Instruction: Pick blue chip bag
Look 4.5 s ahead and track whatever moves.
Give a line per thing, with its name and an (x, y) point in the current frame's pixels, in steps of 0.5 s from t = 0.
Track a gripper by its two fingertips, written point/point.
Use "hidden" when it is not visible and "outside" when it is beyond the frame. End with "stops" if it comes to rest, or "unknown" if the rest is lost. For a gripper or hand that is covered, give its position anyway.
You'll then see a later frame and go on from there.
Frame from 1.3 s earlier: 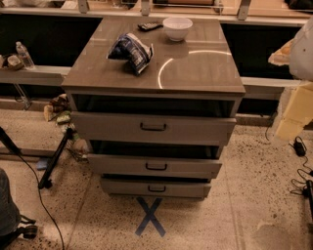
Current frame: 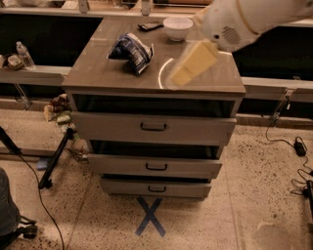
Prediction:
blue chip bag: (132, 52) (132, 52) (132, 52) (132, 52) (132, 52) (132, 52) (132, 52) (129, 51) (131, 46) (148, 37)
robot gripper with yellow fingers: (170, 85)/(193, 20) (163, 84)/(190, 24) (156, 83)/(188, 29) (147, 81)/(178, 36) (134, 74)/(153, 46) (123, 69)/(144, 44) (118, 62)/(138, 42) (121, 58)/(133, 47) (127, 51)/(131, 47) (146, 41)/(150, 37)

